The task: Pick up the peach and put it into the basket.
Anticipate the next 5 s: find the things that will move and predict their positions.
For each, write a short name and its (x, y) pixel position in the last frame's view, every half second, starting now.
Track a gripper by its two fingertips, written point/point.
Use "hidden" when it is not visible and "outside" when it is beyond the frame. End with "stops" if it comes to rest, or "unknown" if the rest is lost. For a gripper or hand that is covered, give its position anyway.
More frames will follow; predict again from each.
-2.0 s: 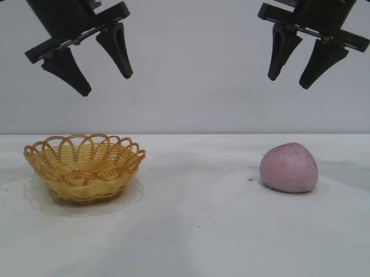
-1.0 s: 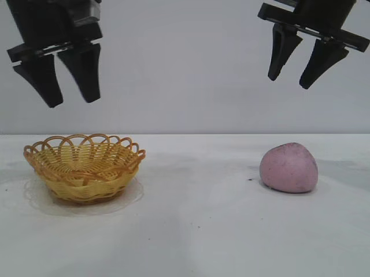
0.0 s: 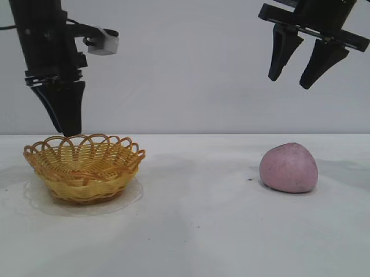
yellow wicker basket: (84, 168) (84, 168) (84, 164) (128, 112) (145, 134) (163, 156) (165, 158) (164, 167) stops
robot's left gripper: (69, 137)/(74, 141) (76, 160)/(81, 163) (55, 159)/(57, 160) (82, 101)/(82, 101) (91, 142)/(91, 142) (109, 164)/(109, 164) (111, 166)/(113, 165) (105, 171)/(125, 160) (48, 133)/(70, 129) (2, 117)/(21, 120) outside

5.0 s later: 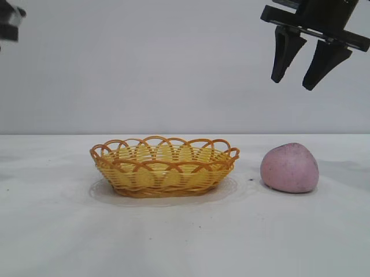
robot's right gripper: (275, 88)/(298, 94) (275, 88)/(298, 94) (277, 89)/(300, 94) (279, 89)/(302, 95) (282, 91)/(305, 96) (285, 92)/(307, 96) (284, 91)/(307, 96) (284, 91)/(307, 95) (294, 97)/(318, 101) (285, 106)/(309, 109) (275, 141)/(300, 142)

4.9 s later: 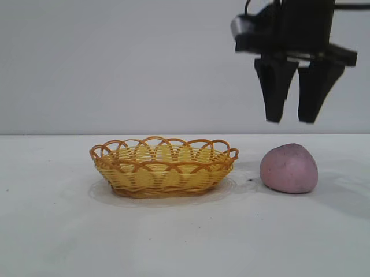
pink peach: (289, 169) (278, 140) (262, 111) (203, 122) (174, 153) (172, 160) stops
robot's right gripper: (274, 130)/(299, 131) (289, 170)/(293, 170) (260, 106)/(260, 106) (191, 116)/(191, 116) (168, 134)/(184, 136) (182, 133)/(197, 133) (237, 100)/(261, 101) (319, 83)/(346, 84) (348, 9)/outside outside outside

